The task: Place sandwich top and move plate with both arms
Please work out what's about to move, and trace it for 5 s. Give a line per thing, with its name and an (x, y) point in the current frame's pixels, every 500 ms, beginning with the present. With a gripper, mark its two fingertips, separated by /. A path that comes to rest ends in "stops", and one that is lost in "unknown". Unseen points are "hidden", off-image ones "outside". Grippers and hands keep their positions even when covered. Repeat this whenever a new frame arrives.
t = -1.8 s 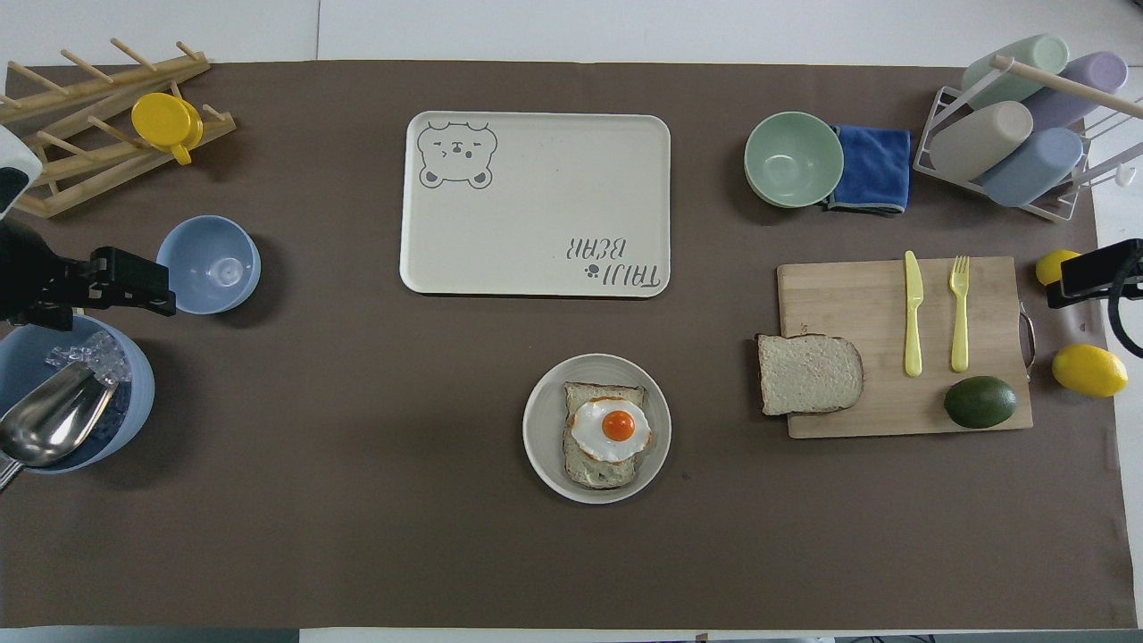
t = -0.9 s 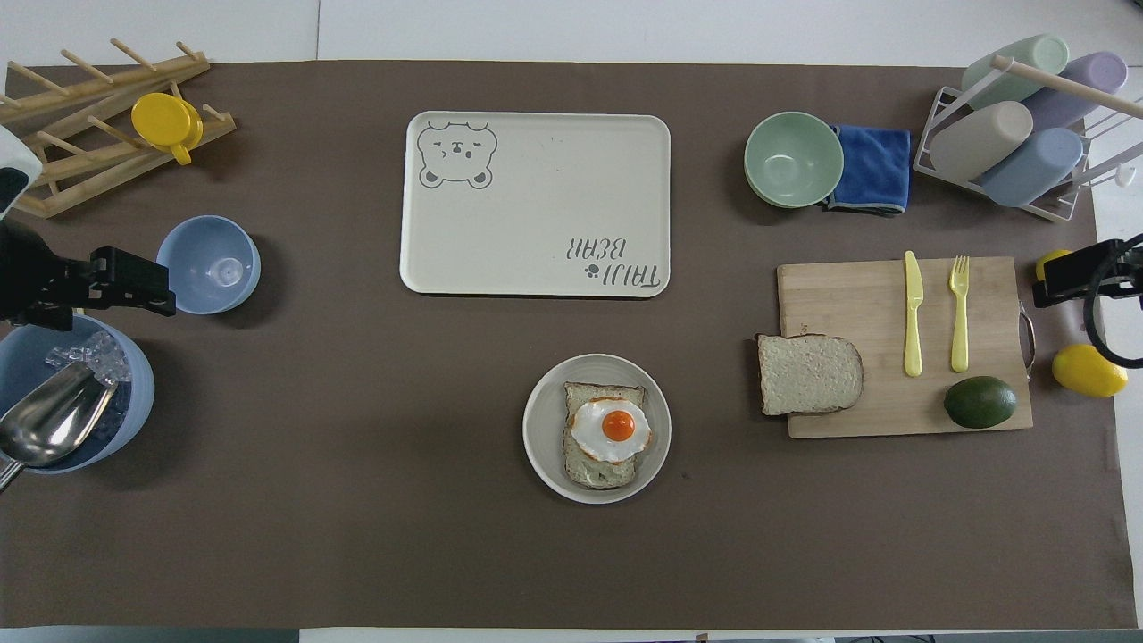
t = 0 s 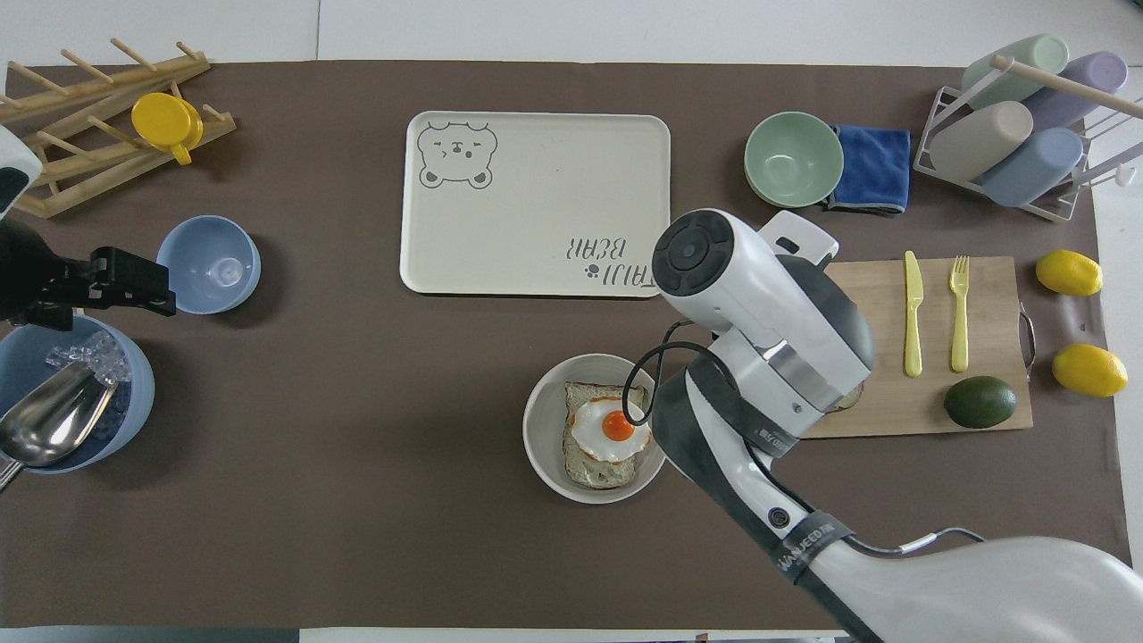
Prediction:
plain bread slice: (809, 373) (809, 373) (809, 373) (813, 372) (818, 368) (818, 349) (783, 333) (718, 339) (661, 354) (621, 372) (613, 403)
robot's right gripper: (834, 327)/(761, 337) (795, 359)/(730, 368) (798, 374)/(739, 381) (804, 381)/(758, 387) (797, 383)/(786, 385) (826, 357)/(817, 358) (803, 345)/(794, 347) (724, 348)/(716, 351) (655, 373)/(648, 374) (623, 384)/(615, 385) (606, 414)/(599, 415)

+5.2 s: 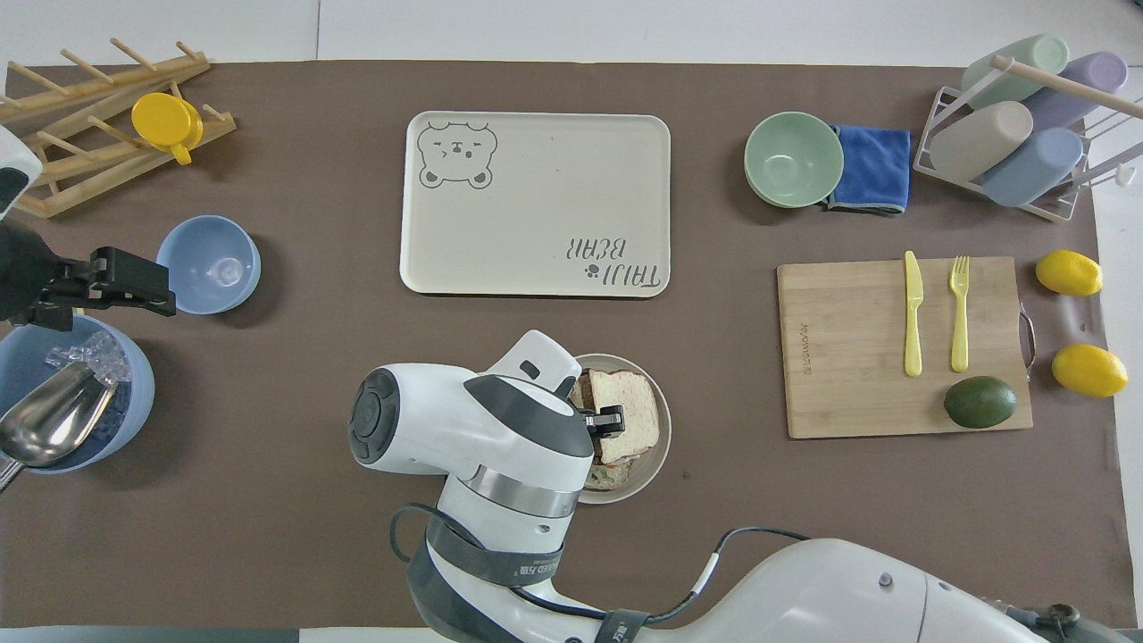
plain bread slice: (614, 416) (616, 433) (615, 439) (604, 440) stops
robot's left gripper: (165, 302)/(67, 318) (165, 302)/(67, 318) (165, 302)/(67, 318) (165, 302)/(67, 318) (165, 302)/(67, 318) (165, 302)/(67, 318) (165, 302)/(67, 318) (170, 303)/(72, 318) (315, 318)/(233, 329) (471, 349)/(403, 351) (527, 392)/(464, 389)
robot's right gripper: (613, 426)/(606, 427) (611, 446)/(604, 447) (598, 453)/(592, 454) (582, 452)/(550, 456) (614, 397)/(565, 398) (819, 321)/(746, 317) (1042, 308)/(945, 296) (1062, 300)/(966, 286) (1098, 301)/(1000, 290) (1138, 291)/(1041, 285) (1137, 289)/(1041, 283)

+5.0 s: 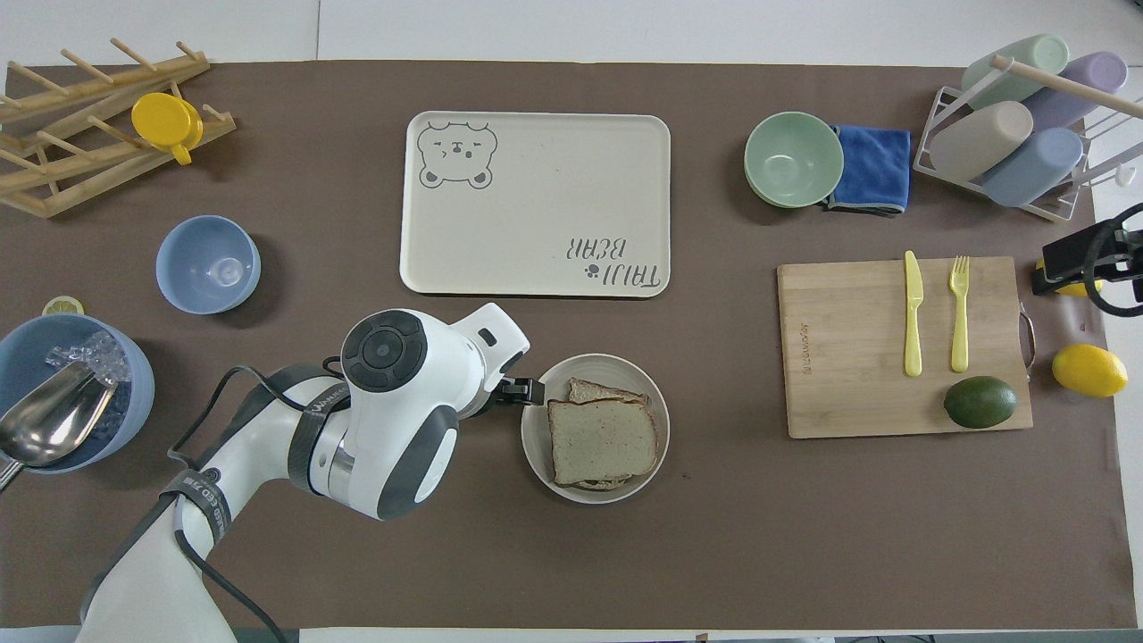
plain bread slice: (602, 441) (602, 441) (602, 441) (598, 439) (595, 425) (569, 385) (529, 307) (515, 250) (520, 216) (524, 204) (525, 205)
round white plate: (597, 429) (597, 429) (597, 429) (591, 427) (585, 413) (559, 376) (519, 300) (506, 246) (512, 214) (515, 199) (518, 202)
bread slice with fried egg: (605, 434) (605, 434) (605, 434) (602, 432) (594, 420) (567, 383) (527, 306) (513, 251) (519, 219) (522, 206) (523, 207)
robot's left gripper: (527, 393)/(465, 390) (545, 417)/(487, 418) (536, 417)/(502, 420) (526, 419)/(517, 420) (521, 417)/(519, 417) (491, 395)/(489, 396) (445, 325)/(443, 326) (424, 252)/(421, 253) (445, 231)/(443, 233) (448, 216)/(445, 218) (454, 223)/(452, 224)

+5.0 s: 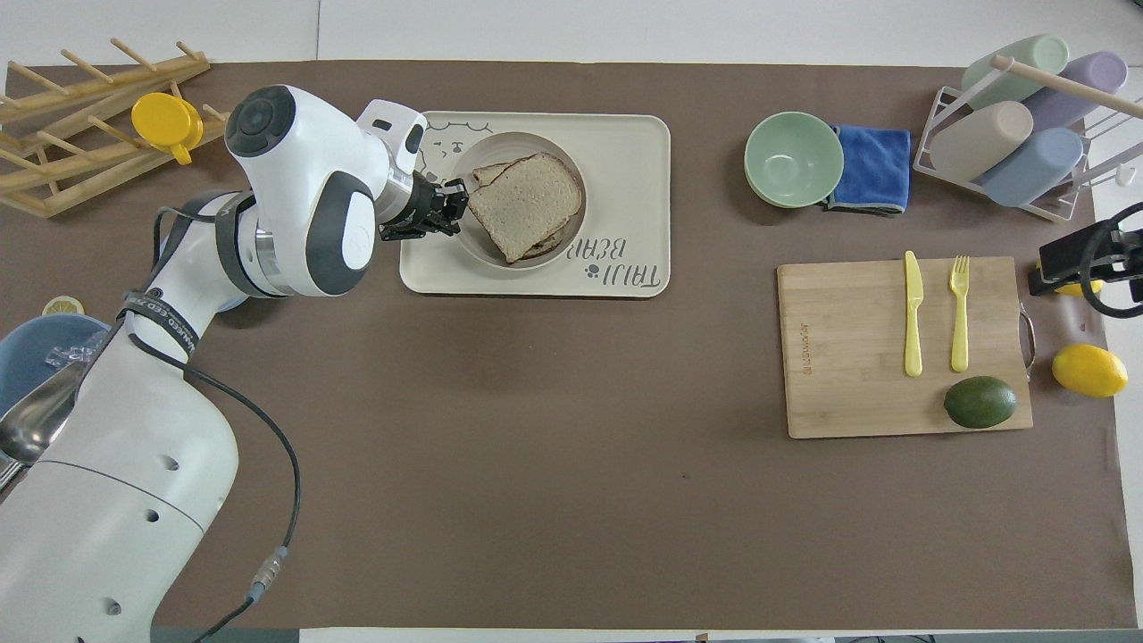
robot's left gripper: (453, 223)/(451, 224) (458, 220)/(432, 233) (338, 181)/(273, 210) (195, 231)/(106, 251) (152, 324)/(51, 342) (172, 297)/(76, 310) (181, 317)/(84, 328) stops
robot's right gripper: (1132, 290)/(1036, 284) (1131, 296)/(1034, 291) (1133, 297)/(1036, 292) (1059, 269)/(972, 266) (937, 255)/(855, 261) (1058, 292)/(963, 294) (1085, 300)/(985, 299) (1098, 315)/(997, 313) (1136, 315)/(1035, 306) (1141, 308)/(1042, 298) (1141, 297)/(1042, 288)

